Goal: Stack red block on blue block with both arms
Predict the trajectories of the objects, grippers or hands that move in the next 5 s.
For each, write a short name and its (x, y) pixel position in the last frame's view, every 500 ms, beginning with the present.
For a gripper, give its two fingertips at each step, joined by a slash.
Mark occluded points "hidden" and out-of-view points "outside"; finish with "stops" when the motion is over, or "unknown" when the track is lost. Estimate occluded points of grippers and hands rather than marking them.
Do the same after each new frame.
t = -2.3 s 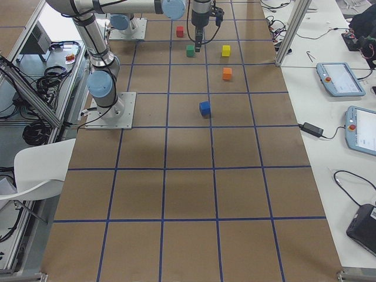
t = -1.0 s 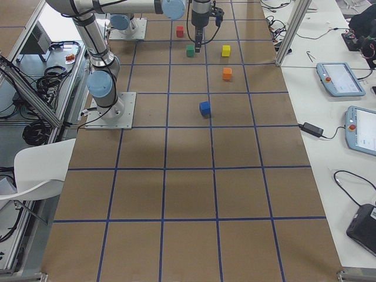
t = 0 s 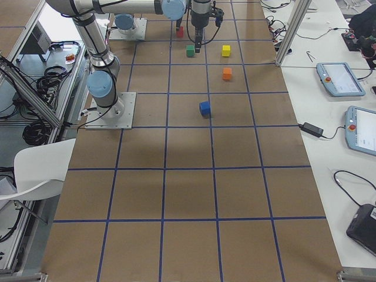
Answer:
red block: (180, 32) (181, 32) (185, 34) (195, 39) (203, 44) (205, 52) (207, 59) stops
left gripper: (178, 31)/(178, 26) (180, 33)/(180, 28) (185, 35)/(185, 31) (195, 41)/(195, 36) (203, 46)/(203, 41) (207, 52)/(206, 47) (210, 58)/(209, 52) outside outside outside outside
right gripper: (197, 52)/(197, 46) (197, 52)/(197, 46) (197, 52)/(197, 46) (198, 52)/(198, 46) (198, 52)/(198, 47) (198, 53)/(198, 47) (197, 54)/(197, 48) (200, 58)/(201, 52) (204, 64)/(205, 57) (205, 62)/(205, 56) (206, 60)/(206, 54)

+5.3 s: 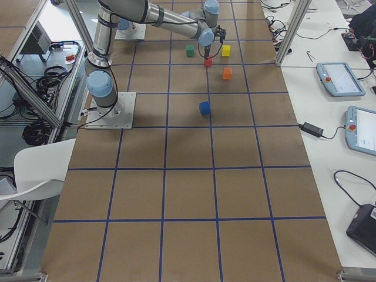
red block: (208, 61) (208, 61) (208, 61) (211, 59) (213, 59) (214, 72) (210, 86) (210, 94) (209, 98) (208, 100) (208, 101)
right gripper: (206, 59)/(206, 53) (206, 62)/(207, 57) (206, 64)/(207, 59) (209, 62)/(210, 57) (211, 62)/(212, 57) (213, 75)/(213, 70) (211, 90)/(210, 84) (212, 97)/(209, 92) (211, 102)/(208, 96) (210, 104)/(207, 98) (210, 105)/(206, 99)

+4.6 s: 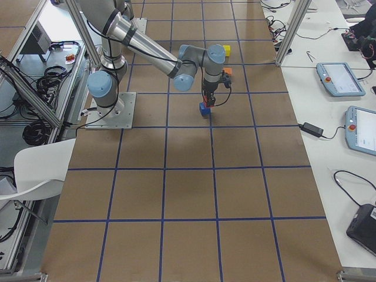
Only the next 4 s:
right gripper: (210, 105)/(207, 99) (210, 105)/(206, 99) (209, 106)/(206, 99) (209, 104)/(206, 96) (210, 93)/(208, 86) (208, 77)/(207, 71) (206, 61)/(206, 55) (201, 58)/(201, 52) (197, 56)/(197, 50)

